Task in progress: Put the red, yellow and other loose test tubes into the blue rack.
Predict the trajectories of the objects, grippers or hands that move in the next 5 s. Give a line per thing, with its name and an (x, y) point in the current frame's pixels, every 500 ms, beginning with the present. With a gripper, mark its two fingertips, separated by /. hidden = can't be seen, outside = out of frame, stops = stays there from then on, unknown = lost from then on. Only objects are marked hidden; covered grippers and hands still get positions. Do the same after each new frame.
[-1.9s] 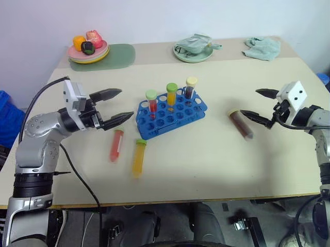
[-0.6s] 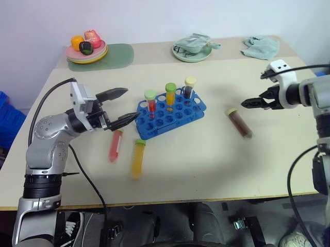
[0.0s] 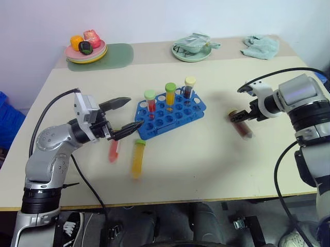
brown test tube with cream cap: (240, 123) (240, 123) (241, 123) (218, 97) (198, 85) (193, 94) (193, 95) (195, 101) stops
left gripper: (131, 99)/(144, 121) (130, 99)/(145, 121) (129, 100)/(144, 122) (125, 97)/(139, 120) (123, 94)/(136, 117) (123, 94)/(136, 117) (122, 95)/(135, 118) (122, 95)/(135, 119) (124, 104)/(138, 127) (113, 119)/(133, 134) (115, 127)/(135, 138)
right gripper: (243, 116)/(230, 120) (245, 119)/(230, 124) (243, 120)/(234, 125) (220, 95)/(211, 103) (203, 83)/(191, 88) (197, 90)/(187, 96) (197, 92)/(186, 96) (201, 89)/(183, 98) (234, 78)/(218, 95) (227, 97)/(223, 121) (223, 99)/(219, 123)

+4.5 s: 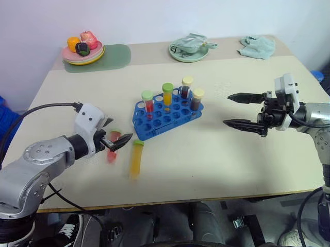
yellow test tube with green cap: (136, 160) (136, 160) (136, 160) (136, 160) (136, 160) (136, 160) (136, 160) (116, 144) (138, 105) (169, 94) (184, 103)
left gripper: (113, 119)/(133, 134) (115, 127)/(135, 138) (116, 134)/(137, 142) (119, 144)/(139, 150) (125, 152)/(144, 156) (130, 158)/(145, 159) (133, 160)/(142, 158) (113, 144)/(122, 142) (134, 102)/(145, 105) (166, 89)/(175, 98) (183, 98)/(189, 108)
right gripper: (227, 97)/(223, 121) (223, 99)/(219, 123) (219, 100)/(215, 124) (217, 101)/(213, 124) (215, 102)/(211, 124) (214, 102)/(210, 124) (215, 101)/(210, 124) (217, 108)/(214, 130) (217, 105)/(214, 128) (220, 102)/(215, 124) (224, 101)/(219, 123)

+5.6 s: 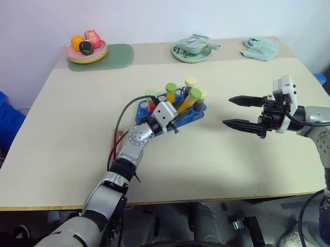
yellow test tube with green cap: (186, 104) (184, 103) (181, 107) (177, 109) (177, 111) (177, 111) (177, 111) (176, 111) stops
left gripper: (185, 100)/(191, 110) (180, 99)/(189, 107) (178, 102)/(187, 109) (173, 105)/(183, 111) (171, 99)/(189, 115) (165, 92)/(182, 114) (129, 90)/(148, 111) (115, 109)/(134, 123) (101, 128)/(120, 136) (94, 138)/(113, 142) (101, 144)/(114, 145)
right gripper: (228, 100)/(222, 121) (229, 99)/(223, 121) (230, 98)/(223, 120) (230, 94)/(223, 117) (229, 95)/(222, 118) (227, 94)/(220, 117) (224, 93)/(218, 115) (223, 94)/(216, 116) stops

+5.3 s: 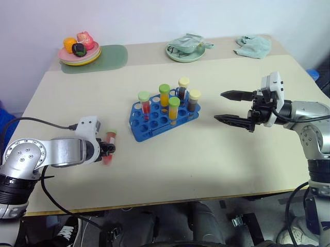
red test tube with pale green cap: (109, 147) (99, 121) (121, 93) (146, 100) (156, 107) (155, 109) (154, 111) (154, 112) (154, 113) (153, 113) (130, 113)
left gripper: (105, 147)/(115, 148) (95, 124)/(105, 124) (117, 93)/(129, 98) (142, 99)/(151, 107) (152, 106)/(160, 114) (151, 109)/(160, 115) (149, 112)/(159, 115) (149, 113)/(160, 116) (149, 114)/(161, 117) (148, 114)/(160, 116) (126, 114)/(137, 117)
right gripper: (220, 94)/(214, 116) (221, 94)/(214, 116) (220, 93)/(214, 115) (222, 94)/(215, 116) (224, 94)/(217, 116) (225, 93)/(217, 116) (226, 93)/(218, 115) (226, 92)/(218, 115) (226, 92)/(218, 114) stops

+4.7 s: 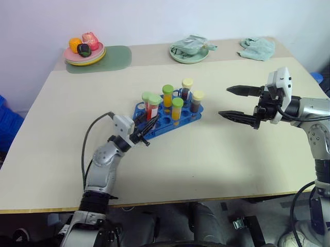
brown test tube with cream cap: (195, 103) (195, 103) (194, 103) (192, 103) (190, 102) (189, 102) (190, 102) (189, 102) (193, 103) stops
red test tube with pale green cap: (152, 113) (116, 114) (99, 129) (88, 137) (77, 146) (76, 146) (75, 136) (107, 89) (144, 108) (148, 112) (150, 114)
left gripper: (147, 113)/(158, 116) (111, 115)/(123, 118) (92, 127)/(106, 131) (78, 133)/(96, 139) (64, 138)/(87, 146) (71, 138)/(84, 144) (72, 129)/(83, 133) (102, 83)/(115, 86) (139, 102)/(149, 110) (144, 107)/(155, 113) (145, 110)/(157, 114)

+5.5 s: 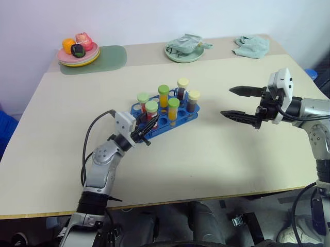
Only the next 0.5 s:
left gripper: (147, 113)/(159, 116) (131, 107)/(147, 123)

